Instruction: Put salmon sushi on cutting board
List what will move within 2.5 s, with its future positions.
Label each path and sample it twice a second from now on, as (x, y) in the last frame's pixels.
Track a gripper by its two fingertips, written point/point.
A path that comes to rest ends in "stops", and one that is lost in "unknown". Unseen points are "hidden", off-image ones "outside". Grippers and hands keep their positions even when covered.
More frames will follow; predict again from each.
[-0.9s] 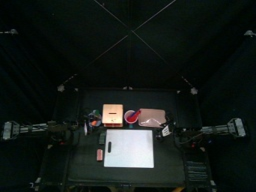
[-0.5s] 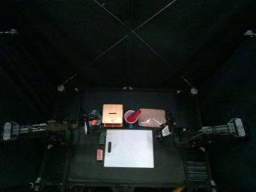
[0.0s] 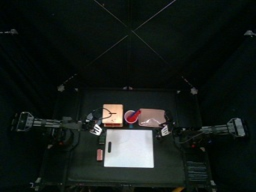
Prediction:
salmon sushi: (100, 155) (100, 155) (100, 155) (101, 154) (115, 148) (125, 148)
robot's left gripper: (99, 131)/(106, 135) (96, 144)/(104, 146) (95, 154)/(104, 156) (98, 154)/(104, 156) (122, 144)/(128, 146) (126, 145)/(134, 148)

